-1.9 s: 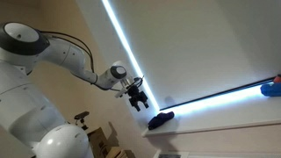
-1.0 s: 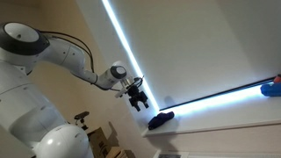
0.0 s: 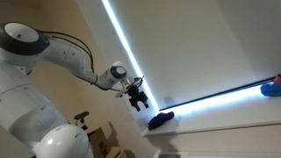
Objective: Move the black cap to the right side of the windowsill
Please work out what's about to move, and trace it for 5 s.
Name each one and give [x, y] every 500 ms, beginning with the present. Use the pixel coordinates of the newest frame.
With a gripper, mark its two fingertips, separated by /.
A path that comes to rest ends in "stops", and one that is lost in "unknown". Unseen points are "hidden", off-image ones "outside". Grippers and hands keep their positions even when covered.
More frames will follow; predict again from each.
gripper: [148, 108]/[140, 111] [148, 108]/[140, 111] [151, 101]/[143, 105] [156, 99]/[148, 102] [149, 104]/[141, 107] [153, 105]/[144, 107] [160, 118]/[151, 119] [161, 112]/[153, 114] [164, 111]/[156, 113] [165, 112]/[157, 114] [166, 114]/[158, 115]

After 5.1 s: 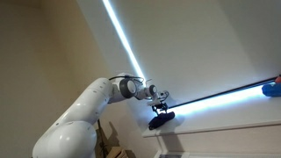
black cap: [161, 120] [161, 120] [161, 120] [162, 116] [170, 100] [181, 77] [189, 56] [192, 38] [182, 34] [179, 63] [176, 68]
gripper: [166, 114]/[158, 115] [165, 115]/[159, 116] [163, 116]/[161, 116] [163, 111]/[163, 111] [166, 93]/[166, 93] [174, 69]/[174, 69] [183, 50]/[183, 50] [187, 24]/[187, 24] [179, 20]/[178, 20] [173, 56]/[173, 56] [173, 57]/[173, 57]

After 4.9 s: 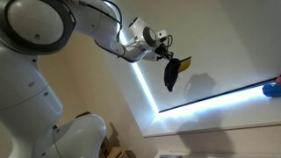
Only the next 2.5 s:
black cap: [175, 72] [184, 43] [188, 33] [191, 42] [208, 47] [230, 85]
gripper: [172, 60]/[172, 60] [184, 27]/[183, 27] [180, 21]/[180, 21] [190, 28]/[190, 28] [211, 34]/[211, 34] [215, 36]/[211, 35]

